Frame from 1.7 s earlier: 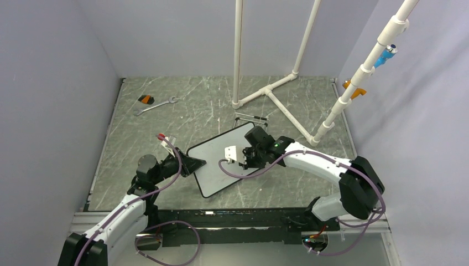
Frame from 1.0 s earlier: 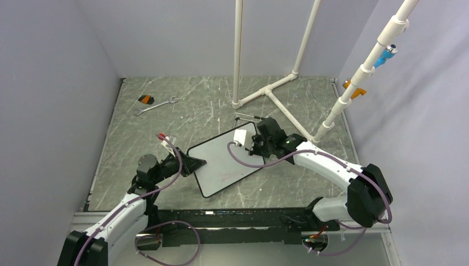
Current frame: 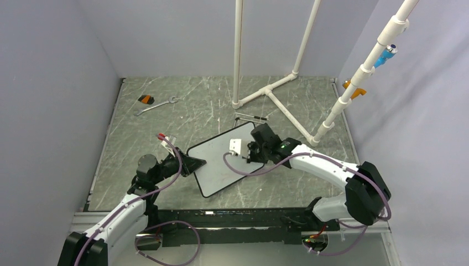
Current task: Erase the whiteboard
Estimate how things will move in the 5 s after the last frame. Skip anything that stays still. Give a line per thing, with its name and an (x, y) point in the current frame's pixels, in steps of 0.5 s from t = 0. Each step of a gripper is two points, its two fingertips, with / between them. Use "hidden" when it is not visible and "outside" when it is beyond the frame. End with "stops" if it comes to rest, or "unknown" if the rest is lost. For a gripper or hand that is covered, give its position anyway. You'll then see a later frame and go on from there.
robot's right gripper: (253, 155)/(253, 154) (256, 147)/(257, 147) (252, 161)/(252, 160) (256, 143)/(257, 142) (253, 161)/(253, 160) (260, 142)/(260, 141) (251, 156)/(251, 155) (244, 154)/(244, 153) (248, 142)/(249, 141) (234, 159)/(235, 158) (247, 141)/(247, 140)

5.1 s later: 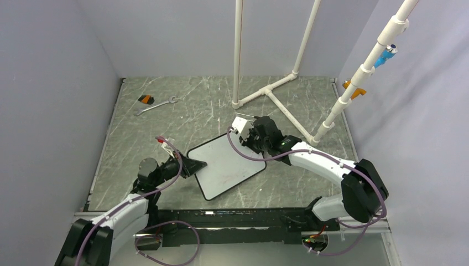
robot's right gripper: (248, 142)/(248, 141) (252, 158)/(253, 157) (261, 145)/(261, 144) (254, 158)/(254, 157) (258, 150)/(259, 149) (260, 150)/(261, 149) (253, 159)/(254, 158) (261, 148)/(262, 147) (257, 146)/(258, 146) (249, 156)/(249, 156) (260, 158)/(260, 158)

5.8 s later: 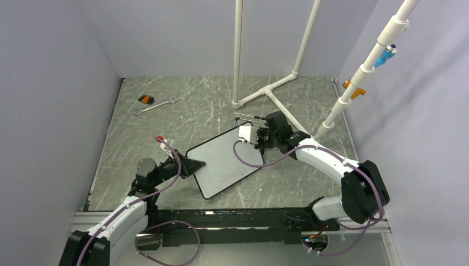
black-framed whiteboard: (226, 159) (225, 158) (225, 157) (225, 157) (224, 155) (224, 155) (223, 154) (225, 158) (226, 161) (224, 157) (221, 151)
yellow and black eraser: hidden hidden hidden hidden hidden hidden (226, 148) (223, 133) (223, 157) hidden hidden
robot's right gripper: (258, 138)/(258, 137) (267, 161)/(267, 160) (258, 136)/(259, 135) (253, 168)/(253, 168) (256, 141)/(256, 140) (236, 169)/(236, 168) (241, 137)/(241, 137) (214, 144)/(215, 144) (230, 152)/(230, 151) (237, 165)/(236, 164) (276, 174)/(276, 172)

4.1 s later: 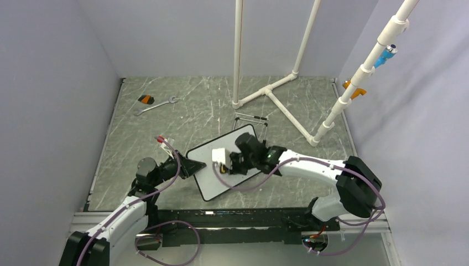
black-framed whiteboard: (226, 162) (224, 155) (221, 149) (218, 150) (222, 152) (226, 155) (226, 155) (228, 158) (230, 163) (236, 160) (248, 143)
yellow and black eraser: (224, 168) hidden hidden hidden hidden hidden (268, 166) (268, 166) (268, 166) (268, 166) hidden
robot's left gripper: (205, 163)/(205, 163) (203, 163)/(204, 163) (199, 155)/(199, 155) (197, 154)/(197, 155) (199, 154)/(199, 154) (204, 158)/(205, 158) (202, 156)/(203, 157) (203, 155)/(203, 155) (206, 161)/(206, 162) (205, 164)/(205, 164) (173, 139)/(191, 154)
robot's right gripper: (227, 169)/(227, 168) (250, 154)/(250, 153) (278, 180)/(278, 177) (276, 183)/(275, 166) (271, 183)/(271, 166) (268, 182)/(268, 164) (280, 171)/(281, 153) (251, 142)/(248, 116) (232, 155)/(230, 145) (229, 161)/(229, 160) (256, 126)/(256, 125)

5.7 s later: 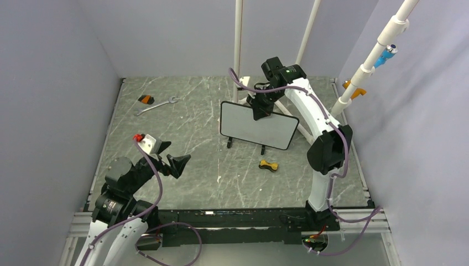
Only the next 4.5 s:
robot's left gripper: (170, 142)/(189, 154) (171, 143)/(190, 155) (171, 143)/(190, 155) (171, 143)/(190, 155) (172, 142)/(190, 155) (176, 136)/(193, 144) (162, 131)/(183, 138) (159, 136)/(180, 142) stops
robot's right gripper: (255, 119)/(255, 118) (252, 121)/(252, 119) (253, 120)/(257, 109) (253, 119)/(260, 104) (256, 110)/(265, 93) (275, 126)/(290, 106) (287, 135)/(305, 120) (288, 135)/(306, 124) stops

